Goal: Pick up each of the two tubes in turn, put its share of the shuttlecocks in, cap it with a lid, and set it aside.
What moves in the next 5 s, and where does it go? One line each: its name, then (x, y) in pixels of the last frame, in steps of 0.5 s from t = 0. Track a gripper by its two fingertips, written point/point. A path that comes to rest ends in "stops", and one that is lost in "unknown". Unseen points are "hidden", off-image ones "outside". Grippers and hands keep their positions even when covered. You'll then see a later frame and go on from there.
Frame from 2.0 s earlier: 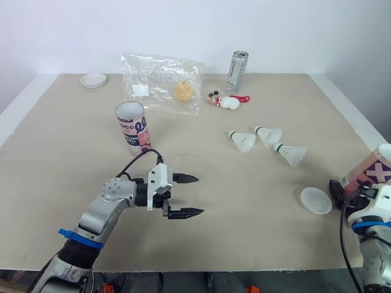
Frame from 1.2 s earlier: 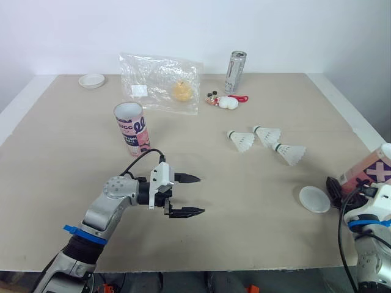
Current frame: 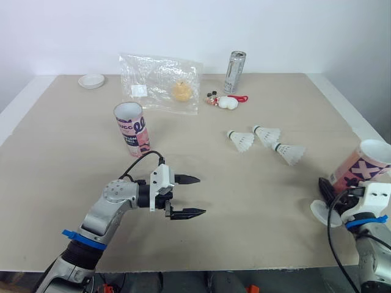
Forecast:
left gripper: (200, 181)/(206, 211) (200, 181)/(206, 211) (200, 181)/(206, 211) (199, 181)/(206, 211) (199, 182)/(205, 212) (198, 182)/(205, 212) (197, 183)/(204, 212) (197, 182)/(204, 211) (198, 180)/(204, 208) (186, 176)/(196, 200) (156, 168)/(174, 183)
right gripper: (320, 178)/(346, 169) (318, 177)/(345, 168) (317, 176)/(344, 167) (317, 175)/(344, 166) (320, 176)/(347, 167) (319, 177)/(346, 168) (319, 179)/(346, 172) (319, 188)/(347, 180) (318, 203)/(344, 192) (296, 206)/(319, 192) (245, 191)/(260, 172)

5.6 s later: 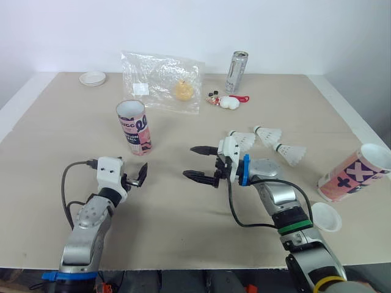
pink tube with navy lettering: (134, 129) (135, 127) (136, 125) (140, 129) (144, 134) (164, 149) (181, 161) (183, 160) (182, 158) (183, 155) (185, 154)
white shuttlecock: (243, 140) (243, 140) (243, 140) (243, 140) (243, 140) (243, 140) (243, 140) (240, 131) (235, 116) (222, 117) (202, 137)
left gripper: (120, 159)/(147, 162) (125, 148)/(151, 152) (129, 138)/(155, 141) (132, 142)/(156, 147) (135, 145)/(156, 153) (153, 158)/(168, 171) (168, 169)/(176, 185) (170, 170)/(177, 186) (170, 168)/(177, 183) (170, 166)/(178, 181) (172, 165)/(180, 180)
right gripper: (183, 173)/(190, 149) (182, 170)/(191, 146) (181, 167)/(191, 143) (185, 164)/(198, 143) (190, 161)/(205, 142) (210, 153)/(230, 140) (225, 146)/(247, 139) (227, 138)/(245, 132) (228, 126)/(242, 121) (220, 130)/(231, 122) (208, 146)/(217, 129)

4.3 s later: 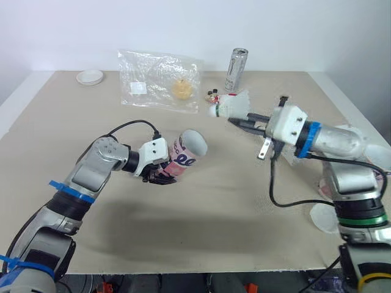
pink tube with navy lettering: (182, 156) (185, 154) (186, 155) (190, 154) (192, 154) stops
white shuttlecock: (232, 107) (207, 132) hidden hidden hidden hidden hidden hidden hidden hidden hidden
white shuttlecock: (291, 153) (291, 153) (291, 153) (291, 153) (291, 153) (291, 153) (292, 152) (292, 152) (291, 153) (277, 121) (245, 119)
left gripper: (169, 166)/(177, 181) (172, 165)/(179, 180) (173, 166)/(180, 181) (176, 165)/(183, 181) (178, 165)/(186, 181) (179, 166)/(186, 182) stops
right gripper: (228, 120)/(239, 114) (208, 145)/(217, 133) (219, 135)/(229, 103) (256, 146)/(275, 130) (277, 156)/(301, 151) (279, 156)/(303, 152) (282, 156)/(306, 153) (282, 155)/(301, 153) (281, 154)/(294, 153) (269, 129)/(281, 126) (241, 130)/(252, 124)

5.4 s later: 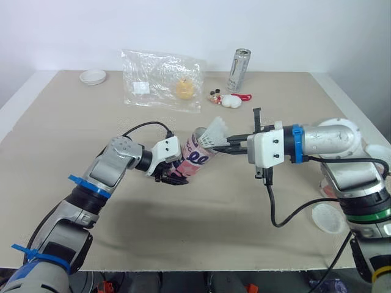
white shuttlecock: (211, 137) (206, 146) (202, 148) (203, 149) (203, 149) (202, 149) (200, 148) (202, 148) hidden hidden hidden
white shuttlecock: hidden hidden (268, 136) (268, 136) (268, 135) (259, 121) (244, 98) (216, 132) (204, 143) (205, 148) (206, 151)
right gripper: (211, 148)/(220, 140) (222, 151)/(229, 121) (252, 139)/(275, 129) (251, 137)/(273, 134) (251, 133)/(267, 132) (246, 124)/(258, 120) (237, 111)/(249, 103) (215, 145)/(219, 133) (213, 147)/(212, 123) (221, 135)/(222, 110) (209, 142)/(208, 137)

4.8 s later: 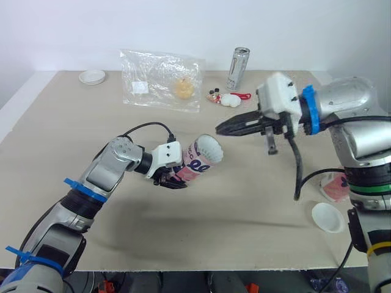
pink tube with navy lettering: (197, 161) (200, 161) (199, 161) (201, 163) (201, 166) (202, 169) (206, 172) (209, 175) (210, 176) (210, 173) (214, 165)
white round lid: (326, 217) (326, 217) (326, 217) (326, 217) (326, 217) (326, 217) (326, 217) (326, 216) (323, 214) (300, 191) (261, 146)
white shuttlecock: (206, 151) hidden hidden (208, 155) (204, 158) (203, 161) (206, 164) (210, 167) (211, 168) (211, 165) (216, 156)
left gripper: (182, 170)/(188, 186) (186, 172)/(192, 188) (185, 172)/(191, 187) (189, 174)/(196, 190) (196, 175)/(206, 191) (203, 176)/(213, 194) (207, 180)/(217, 197) (210, 183)/(221, 201) (211, 184)/(221, 202) (211, 181)/(220, 199) (212, 174)/(222, 191)
right gripper: (216, 132)/(216, 128) (198, 155)/(197, 151) (190, 164)/(189, 161) (212, 146)/(212, 143) (245, 151)/(246, 148) (271, 165)/(274, 160) (286, 192)/(293, 183) (302, 219)/(312, 205) (309, 226)/(317, 217) (293, 202)/(297, 197) (262, 162)/(264, 157)

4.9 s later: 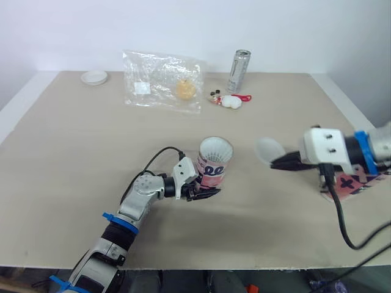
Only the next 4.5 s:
white round lid: (271, 152) (225, 123) (220, 145) (218, 149) (217, 150) (215, 151) (214, 152) (213, 152) stops
right gripper: (270, 167)/(272, 162) (232, 140)/(231, 136) (230, 161)/(229, 156) (230, 164)/(228, 160) (229, 164)/(223, 153) (228, 162)/(218, 144) (222, 160)/(213, 142) (212, 158)/(208, 147) (202, 155)/(203, 151) (202, 157)/(202, 153)

